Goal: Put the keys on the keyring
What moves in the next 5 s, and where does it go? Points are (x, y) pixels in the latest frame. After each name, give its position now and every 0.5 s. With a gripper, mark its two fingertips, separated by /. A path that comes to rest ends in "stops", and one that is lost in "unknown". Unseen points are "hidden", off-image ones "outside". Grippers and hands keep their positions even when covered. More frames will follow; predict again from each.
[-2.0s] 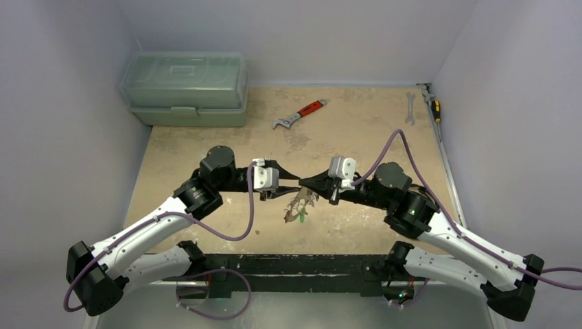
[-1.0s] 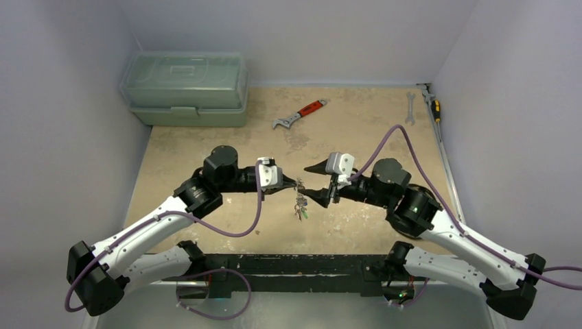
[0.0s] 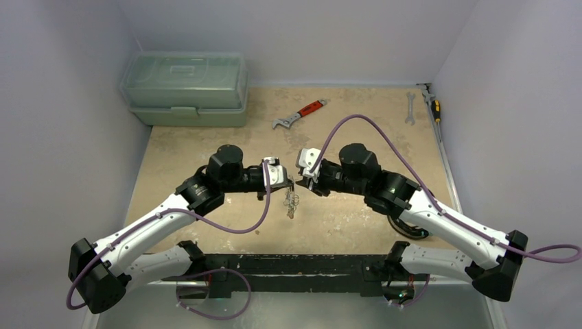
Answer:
large metal keyring with tagged keys: (291, 199) (295, 201) (296, 200) (293, 199) (299, 192) (304, 193) (299, 198) (295, 201) (295, 199) stops
robot's left gripper: (292, 182)/(293, 183) (292, 182)/(293, 183) (293, 182)/(293, 183) (292, 176)/(293, 186) (279, 150)/(286, 174) (285, 162)/(287, 178) (288, 172)/(288, 183) (289, 173)/(289, 183) (290, 175)/(289, 182) (290, 177)/(290, 179) (292, 172)/(291, 187)
robot's right gripper: (296, 181)/(298, 173) (294, 181)/(295, 174) (292, 181)/(293, 178) (293, 181)/(293, 181) (302, 173)/(302, 172) (310, 170)/(310, 170) (303, 176)/(303, 176) (298, 176)/(298, 176) (295, 177)/(295, 177) stops

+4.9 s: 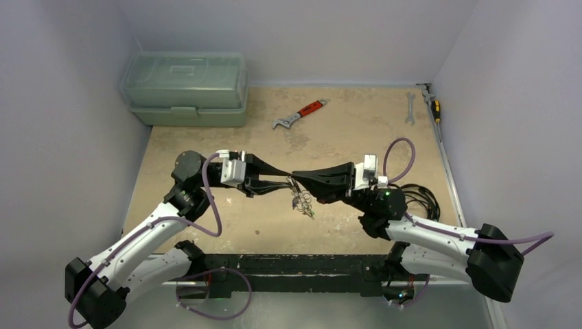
robot's left gripper: (292, 175)/(291, 184) (292, 173)/(291, 187) (291, 177)/(291, 183) (292, 179)/(292, 181) (293, 177)/(293, 179) (295, 180)/(295, 183) (296, 184)/(296, 186) (297, 185)/(297, 187) (297, 185)/(297, 187) (297, 185)/(296, 187) (293, 172)/(294, 183)
robot's right gripper: (293, 173)/(293, 173) (294, 173)/(295, 173) (289, 175)/(289, 175) (291, 176)/(292, 172) (299, 165)/(306, 147) (297, 183)/(299, 174) (294, 187)/(295, 182) (296, 185)/(297, 177) (295, 184)/(296, 179) (294, 182)/(294, 182) (300, 176)/(300, 176)

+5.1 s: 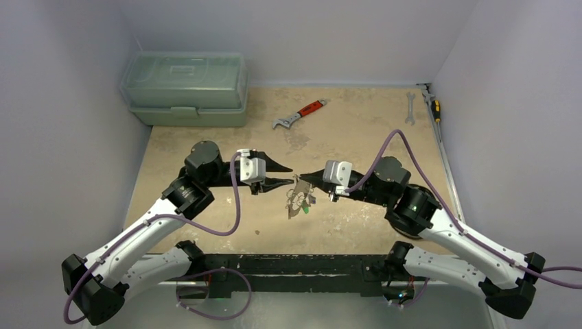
large metal keyring with tagged keys: (300, 195) (296, 193) (297, 194) (302, 194) (295, 203) (278, 215) (268, 216) (268, 217) (268, 217) (270, 217) (273, 207)
black-headed key: hidden hidden hidden hidden hidden (256, 200) (243, 197) hidden hidden hidden hidden
robot's left gripper: (294, 171)/(294, 180) (294, 170)/(295, 178) (294, 173)/(294, 175) (295, 173)/(295, 175) (296, 174)/(296, 176) (293, 163)/(294, 168) (260, 130)/(274, 140) (239, 177)/(256, 178) (240, 203)/(251, 202) (247, 203)/(248, 203) (258, 183)/(259, 183)
robot's right gripper: (300, 176)/(300, 175) (299, 175)/(299, 174) (300, 174)/(300, 174) (299, 172)/(299, 172) (296, 168)/(296, 168) (299, 162)/(299, 162) (289, 183)/(300, 172) (291, 185)/(304, 176) (291, 188)/(304, 178) (292, 189)/(305, 179) (295, 185)/(307, 174)

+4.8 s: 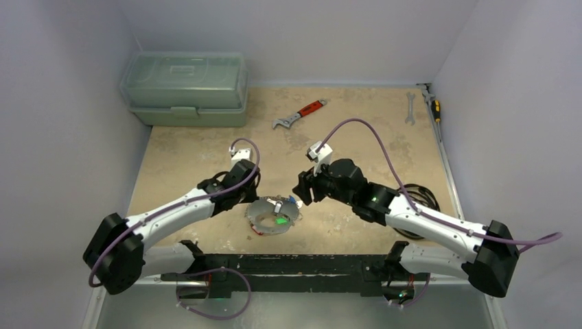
large metal keyring with tagged keys: (272, 215) (275, 191) (286, 199) (278, 187) (282, 199) (286, 195) (293, 186) (294, 194) (307, 185) (301, 184) (305, 197)
black-headed key: hidden (266, 166) (291, 163) (292, 162) (295, 162) (293, 162) (292, 161) (300, 158) (304, 155) (300, 158) (297, 161)
robot's left gripper: (252, 193)/(254, 193) (270, 174)/(271, 175) (287, 170)/(287, 172) (289, 171)/(290, 173) (290, 171)/(291, 173) (290, 173)/(290, 174) (285, 162)/(294, 181) (283, 161)/(290, 182) (295, 170)/(297, 181) stops
robot's right gripper: (293, 189)/(306, 179) (301, 184)/(312, 167) (295, 181)/(307, 161) (290, 163)/(302, 162) (288, 165)/(297, 166) (289, 166)/(290, 166) (292, 164)/(293, 164) (300, 162)/(300, 162) (305, 159)/(305, 159) (300, 162)/(300, 162) (298, 165)/(298, 165)

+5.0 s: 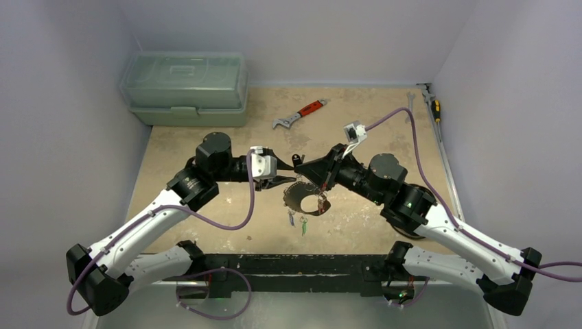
large metal keyring with tagged keys: (306, 198) (307, 197) (300, 192) (299, 189) (302, 191) (301, 194) (299, 195) (307, 191) (303, 194) (307, 180) (314, 161)
black-headed key: (296, 161) (296, 162) (295, 163) (298, 163) (302, 164) (307, 166) (307, 168) (301, 161) (297, 162) hidden hidden
robot's left gripper: (296, 170)/(296, 178) (298, 171)/(297, 180) (297, 170)/(297, 180) (302, 176)/(302, 177) (303, 173)/(302, 175) (301, 172)/(301, 173) (301, 167)/(301, 168) (299, 163)/(299, 166) (266, 128)/(285, 155) (223, 120)/(254, 133) (219, 123)/(250, 134)
robot's right gripper: (298, 166)/(298, 165) (297, 167)/(297, 167) (296, 168)/(297, 168) (296, 167)/(296, 167) (308, 171)/(309, 171) (310, 173)/(310, 173) (308, 173)/(308, 172) (302, 165)/(302, 165) (298, 166)/(298, 166) (291, 159)/(291, 159) (288, 134)/(289, 134)

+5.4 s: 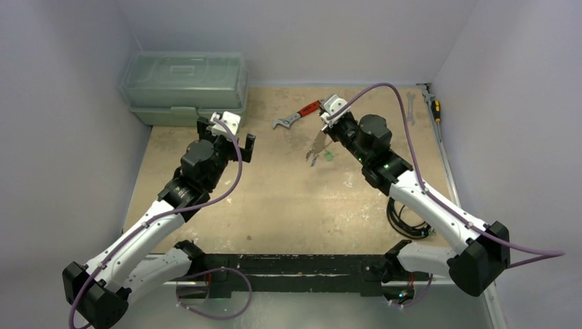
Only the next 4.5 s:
large metal keyring with tagged keys: (320, 144) (290, 161) (272, 175) (277, 181) (283, 188) stops
black-headed key: hidden (280, 155) (287, 163) (298, 177) (309, 191) (309, 191) (305, 194) (309, 197) stops
robot's left gripper: (220, 123)/(251, 135) (220, 124)/(251, 135) (220, 124)/(251, 135) (221, 124)/(252, 136) (222, 125)/(253, 137) (222, 125)/(253, 136) (219, 124)/(250, 135) (220, 124)/(251, 136) (219, 122)/(251, 132) (185, 119)/(220, 118)
robot's right gripper: (321, 111)/(322, 111) (287, 139)/(287, 139) (286, 165)/(286, 165) (308, 187)/(308, 187) (307, 190)/(314, 191) (319, 189)/(329, 190) (297, 182)/(306, 181) (300, 190)/(309, 189) (309, 162)/(332, 157) (349, 146)/(373, 146)

